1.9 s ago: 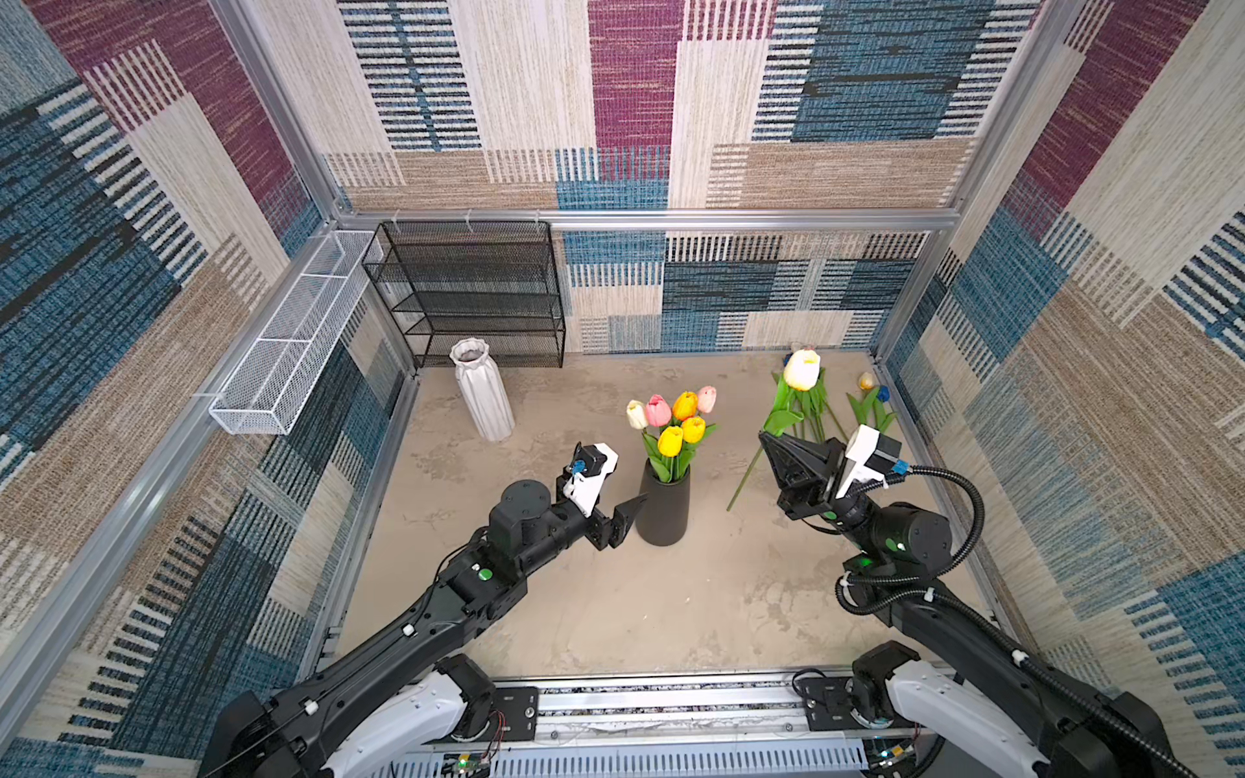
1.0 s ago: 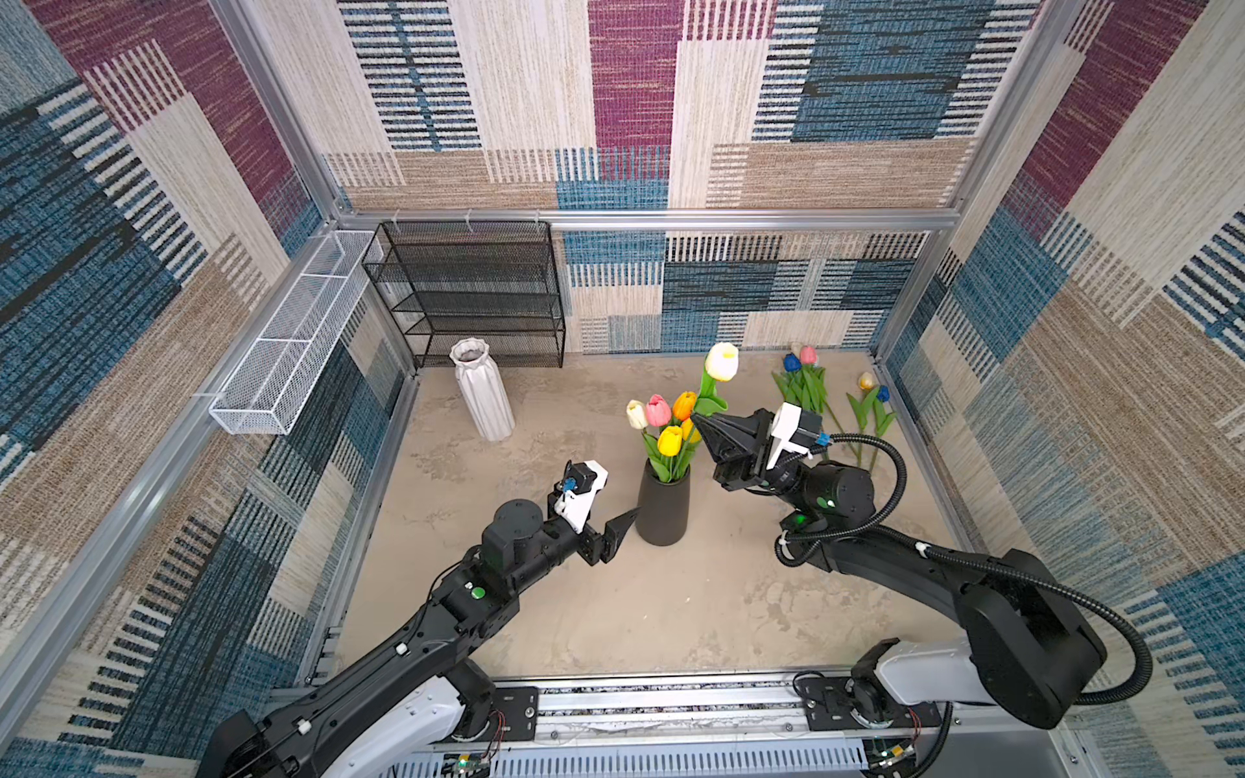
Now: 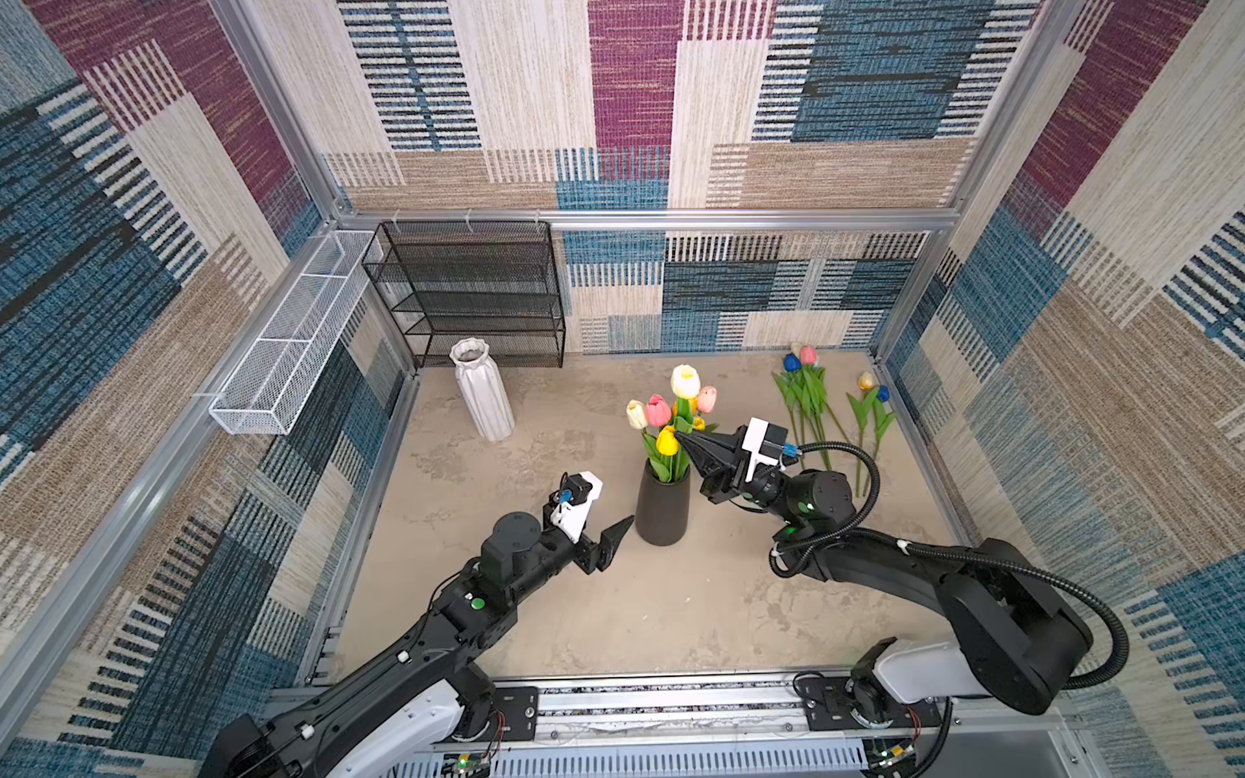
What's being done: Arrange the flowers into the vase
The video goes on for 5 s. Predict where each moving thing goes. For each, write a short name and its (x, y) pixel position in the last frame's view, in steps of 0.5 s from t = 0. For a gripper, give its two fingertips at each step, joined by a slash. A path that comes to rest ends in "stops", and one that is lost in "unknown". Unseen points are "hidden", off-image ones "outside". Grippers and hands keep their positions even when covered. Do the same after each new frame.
cream white tulip: (681, 418) (671, 426) (674, 442) (677, 457) stops
white tulip: (792, 410) (792, 410) (792, 410) (792, 410) (792, 410) (792, 410) (792, 410) (790, 409) (770, 402) (747, 376) (744, 394)
robot's left gripper: (599, 490)/(632, 518) (597, 493)/(630, 520) (598, 492)/(631, 520) (597, 492)/(631, 520) (593, 478)/(630, 510) (635, 509)/(660, 564) (636, 524)/(660, 578) (635, 518)/(661, 569) (631, 512)/(659, 565) (612, 492)/(646, 534) (619, 483)/(653, 525)
robot's right gripper: (677, 432)/(678, 430) (671, 441)/(672, 438) (670, 459)/(679, 440) (673, 465)/(685, 444) (703, 473)/(726, 436) (804, 379)/(825, 384) (793, 417)/(805, 419) (788, 421)/(795, 421) (768, 419)/(770, 419) (759, 399)/(760, 399) (751, 448)/(751, 447)

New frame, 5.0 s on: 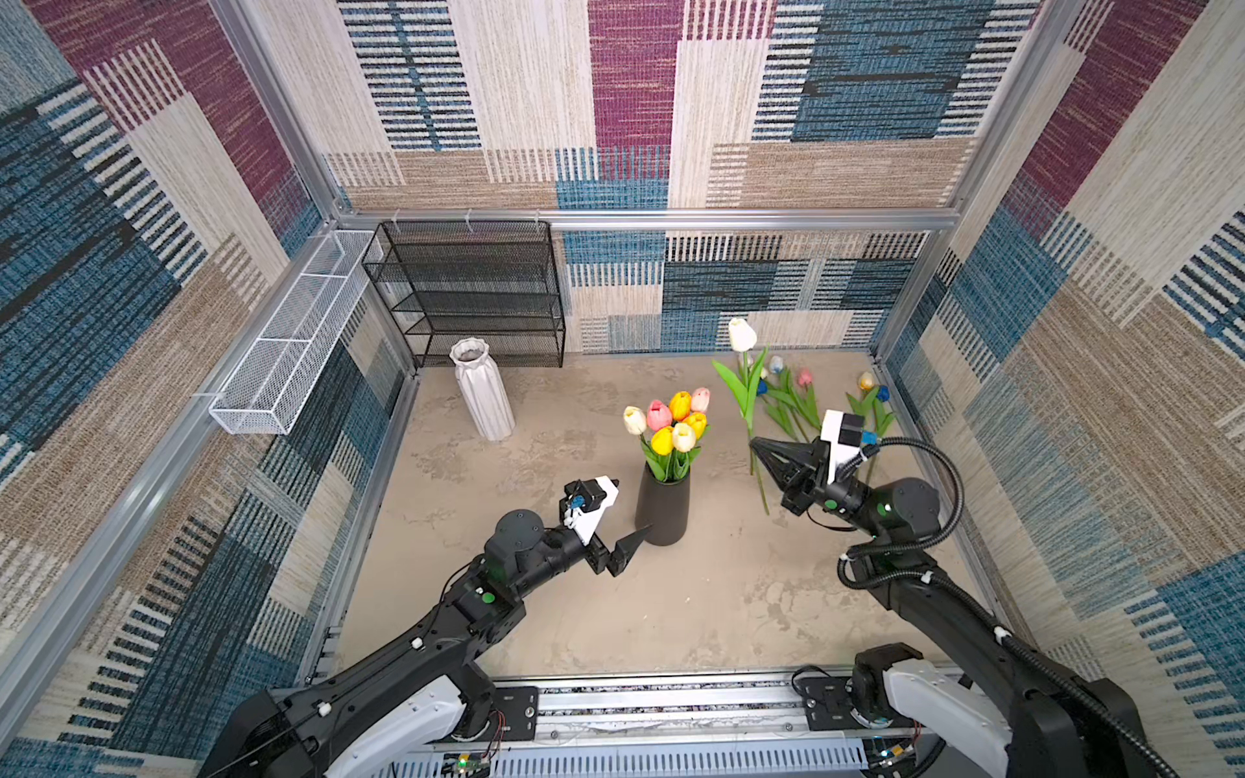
white tulip: (747, 395) (704, 389) (670, 371) (670, 363) (669, 363) (664, 367) (674, 375) (680, 384) (697, 395) (733, 417) (714, 408)
robot's right gripper: (753, 443)/(753, 442) (704, 438)/(705, 436) (672, 411)/(672, 410) (676, 407)/(676, 405) (671, 399)/(672, 397) (670, 409)/(670, 408) (680, 415)/(680, 414) (683, 424)/(684, 423) (686, 430)/(689, 424) (699, 420)/(705, 410) (690, 402)/(692, 399)

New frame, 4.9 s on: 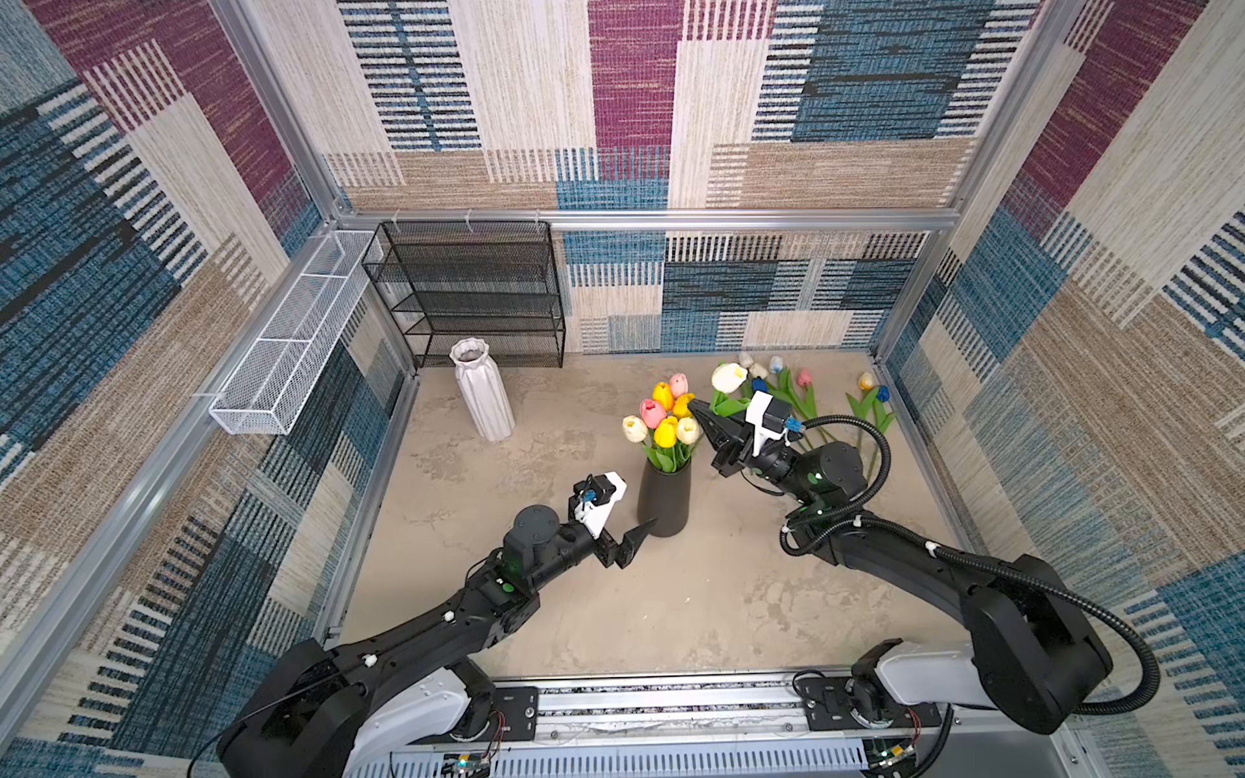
white tulip: (716, 408) (705, 408) (694, 418) (691, 425) (688, 431) stops
robot's left gripper: (623, 483)/(656, 520) (623, 483)/(656, 520) (623, 484)/(656, 521) (623, 483)/(656, 520) (620, 482)/(654, 520) (600, 468)/(640, 511) (652, 503)/(674, 555) (667, 528)/(684, 580) (666, 528)/(684, 580) (651, 524)/(672, 577) (583, 481)/(622, 513)
robot's right gripper: (691, 404)/(692, 401) (681, 413)/(682, 411) (679, 418)/(696, 396) (685, 420)/(694, 409) (682, 429)/(695, 413) (719, 427)/(745, 398) (782, 364)/(799, 364) (751, 410)/(766, 411) (745, 417)/(757, 417) (745, 422)/(747, 422) (751, 391)/(753, 391)

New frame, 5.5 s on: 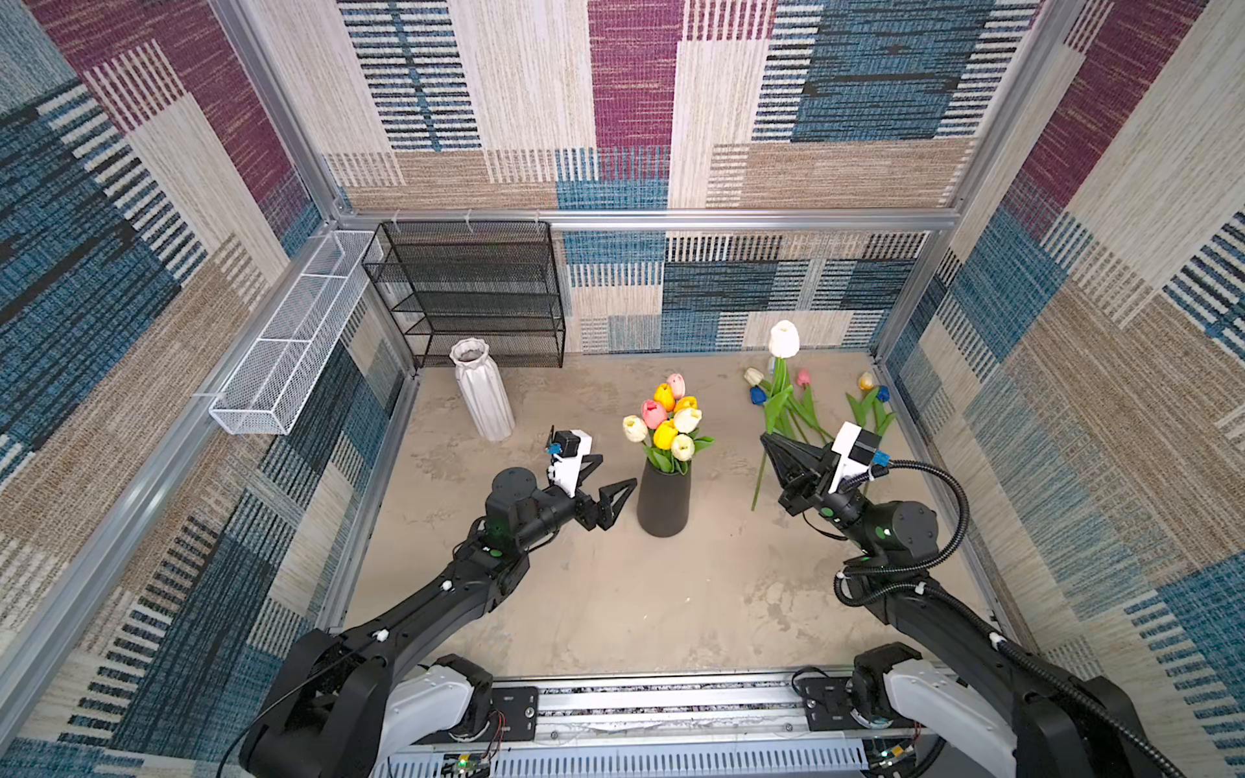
white tulip: (774, 401) (747, 390) (731, 371) (716, 352) (718, 353) (714, 355) (711, 357) (710, 358) (701, 358) (694, 378) (692, 401)
robot's right gripper: (764, 436)/(765, 434) (717, 423)/(718, 422) (702, 398)/(703, 397) (703, 383)/(704, 381) (705, 389)/(706, 388) (701, 389)/(702, 387) (697, 399)/(698, 398) (700, 391)/(701, 389) (692, 392)/(693, 391) (690, 412)/(690, 410) (694, 423)/(705, 407)

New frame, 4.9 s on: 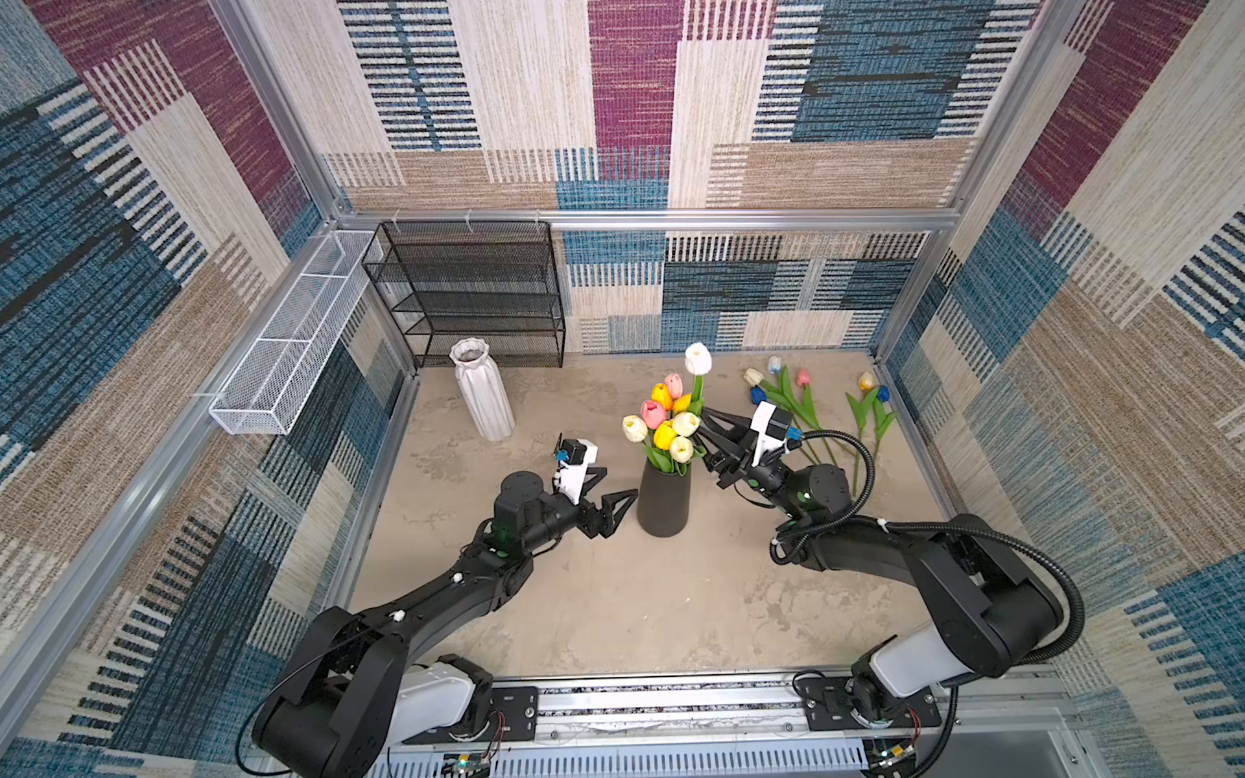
white tulip: (693, 399) (691, 408) (690, 417) (689, 424) (689, 424) (689, 424) (689, 424) (689, 424) (690, 422) stops
robot's left gripper: (607, 472)/(637, 493) (605, 471)/(636, 494) (596, 452)/(630, 490) (606, 479)/(636, 517) (619, 469)/(651, 506) (637, 451)/(667, 489) (647, 458)/(675, 498) (658, 448)/(685, 488) (666, 451)/(687, 484) stops
robot's right gripper: (689, 424)/(699, 409) (717, 416)/(736, 394) (786, 353)/(812, 351) (836, 396)/(849, 401) (819, 385)/(847, 392) (822, 384)/(852, 392) (814, 380)/(839, 386) (806, 391)/(831, 398) (787, 398)/(816, 398) (754, 452)/(782, 430) (752, 463)/(783, 437)

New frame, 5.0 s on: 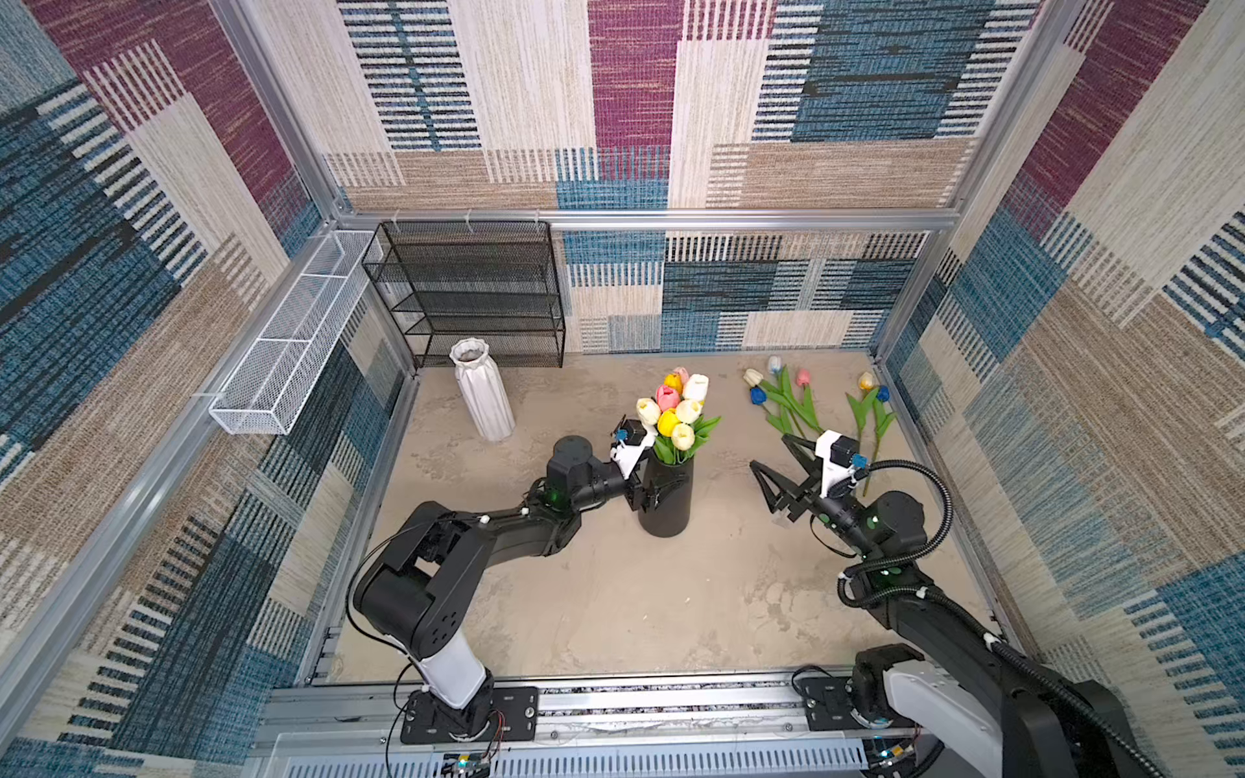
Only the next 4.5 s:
dark vase: (665, 496) (663, 482) (649, 422) (631, 364) stops
cream white tulip: (679, 449) (680, 433) (668, 373) (651, 311) (650, 305) stops
white tulip: (687, 428) (688, 412) (672, 354) (651, 296) (650, 292) stops
white tulip: (693, 414) (693, 398) (675, 340) (648, 282) (646, 278) (636, 276) stops
robot's left gripper: (667, 445)/(687, 477) (665, 442)/(686, 475) (645, 362)/(674, 387) (622, 319)/(654, 333) (621, 320)/(652, 332) (609, 316)/(648, 333) (589, 362)/(630, 384) (470, 404)/(530, 418) (438, 399)/(493, 408) (445, 358)/(494, 368)
robot's right gripper: (752, 463)/(783, 437) (755, 461)/(787, 438) (755, 461)/(788, 437) (762, 463)/(795, 436) (761, 464)/(795, 438) (762, 466)/(795, 438) (758, 476)/(790, 443) (746, 500)/(780, 460) stops

